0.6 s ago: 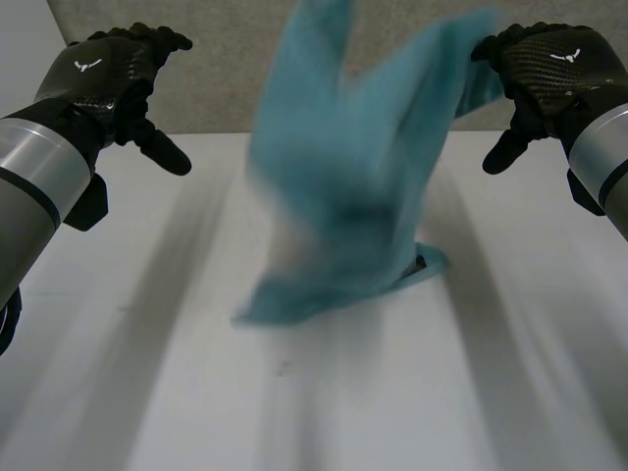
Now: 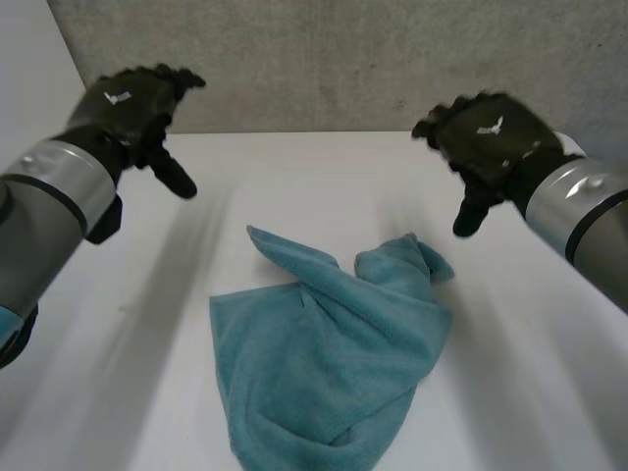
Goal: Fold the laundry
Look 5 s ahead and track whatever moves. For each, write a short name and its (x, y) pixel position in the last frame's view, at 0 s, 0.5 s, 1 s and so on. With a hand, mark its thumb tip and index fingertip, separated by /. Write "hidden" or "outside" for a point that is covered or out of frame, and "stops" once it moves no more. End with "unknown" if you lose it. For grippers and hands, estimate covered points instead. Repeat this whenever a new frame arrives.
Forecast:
teal towel: (326, 345) (324, 327) (322, 308) (367, 128) (339, 172) (323, 191) (317, 187) (310, 182) (348, 218) (352, 230) (345, 234)
left robot hand: (190, 192)/(202, 83) (217, 171)/(234, 85) (243, 149)/(265, 86) (185, 127)/(201, 69) (152, 201)/(168, 145) (119, 193)/(134, 140) (84, 157)/(96, 108) (48, 122)/(59, 77) (118, 153)/(127, 116) (123, 180)/(131, 141) (106, 201)/(112, 157)
right robot hand: (461, 231)/(415, 134) (436, 237)/(406, 169) (411, 243)/(397, 203) (415, 193)/(398, 156) (417, 272)/(395, 212) (465, 246)/(440, 185) (525, 185)/(498, 128) (585, 124)/(555, 72) (553, 146)/(532, 108) (527, 212)/(509, 172) (506, 283)/(492, 237)

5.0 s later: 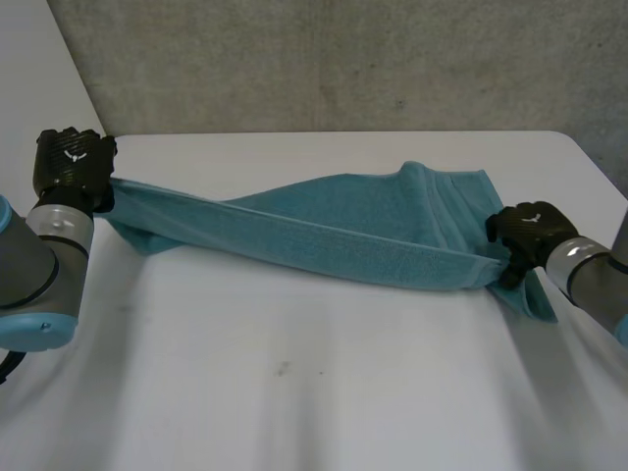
teal towel: (345, 234) (347, 256) (348, 279) (343, 166) (339, 91) (339, 208) (340, 260) (343, 251) stops
left robot hand: (106, 201)/(112, 157) (99, 256)/(113, 210) (93, 312)/(114, 263) outside outside (116, 270)/(128, 226) (112, 281)/(130, 230) (145, 225)/(162, 164) (156, 210)/(173, 128) (168, 248)/(174, 159) (173, 261)/(177, 172)
right robot hand: (506, 283)/(492, 237) (556, 294)/(537, 256) (606, 305)/(583, 275) outside outside (561, 297)/(532, 255) (569, 292)/(537, 245) (532, 238)/(515, 190) (544, 241)/(531, 173) (563, 274)/(551, 241) (567, 279)/(558, 259)

